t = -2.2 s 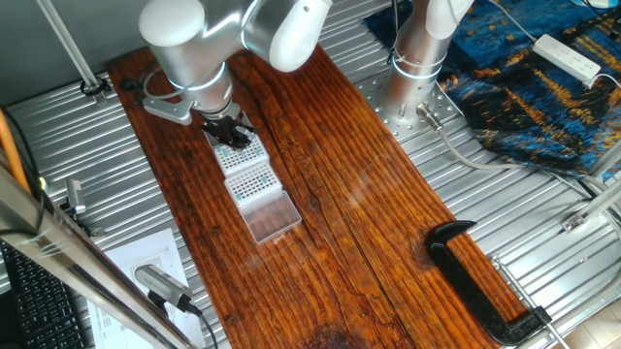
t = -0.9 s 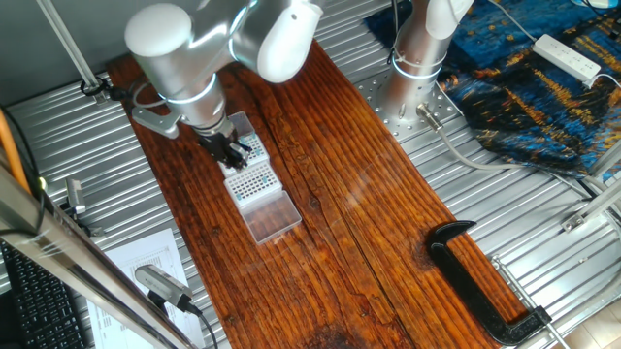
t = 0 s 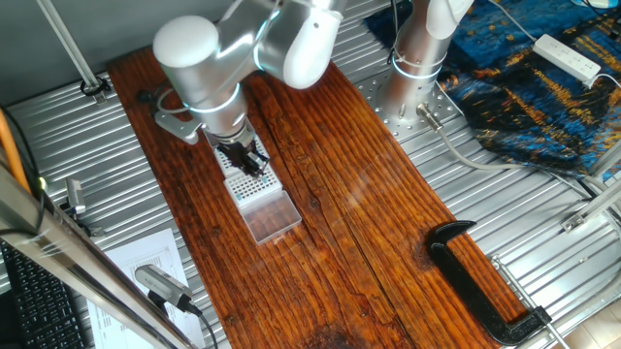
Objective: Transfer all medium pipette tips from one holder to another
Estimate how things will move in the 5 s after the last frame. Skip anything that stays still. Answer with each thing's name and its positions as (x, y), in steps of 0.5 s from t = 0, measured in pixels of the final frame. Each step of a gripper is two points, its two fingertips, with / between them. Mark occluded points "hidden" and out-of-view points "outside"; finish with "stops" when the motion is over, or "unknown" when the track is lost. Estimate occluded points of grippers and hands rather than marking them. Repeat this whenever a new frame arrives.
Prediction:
blue pipette tip: (264, 180) (264, 180) (264, 180) (264, 180) (264, 180) (265, 180) (265, 179) (261, 172) (257, 165) (245, 153) (234, 148)
gripper: (255, 177)/(249, 173) (260, 178)/(254, 174) (262, 181)/(256, 177) (263, 182)/(257, 178) (263, 182)/(257, 178) (263, 182)/(259, 179) (261, 180)/(259, 179) (257, 175)/(255, 174) (253, 166)/(251, 164) (242, 153)/(240, 152) (230, 148)/(228, 148)

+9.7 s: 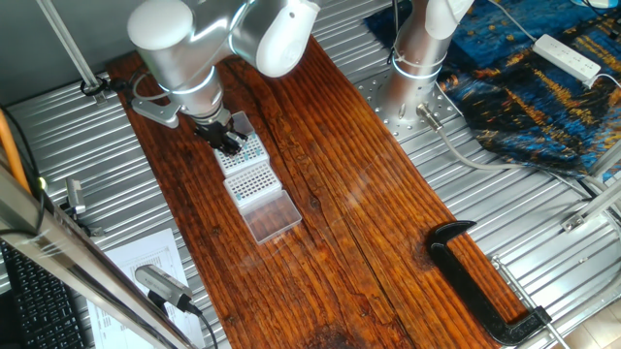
blue pipette tip: (239, 197) (239, 197) (239, 197) (239, 197) hidden hidden hidden (239, 197) (240, 196) (239, 190) (233, 176)
gripper: (230, 155)/(228, 154) (230, 155)/(228, 154) (231, 156)/(224, 153) (225, 167)/(219, 163) (225, 182)/(219, 178) (234, 194)/(227, 190) (237, 197)/(231, 193) (239, 198)/(233, 194) (237, 196)/(236, 195) (235, 192)/(234, 191) (230, 180)/(229, 179)

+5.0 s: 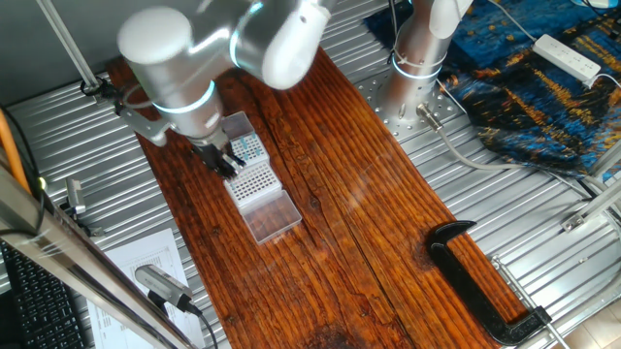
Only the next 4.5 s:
blue pipette tip: (233, 176) (228, 164) (224, 153) stops
gripper: (229, 178)/(227, 177) (217, 160)/(215, 160) (218, 153)/(217, 153) stops

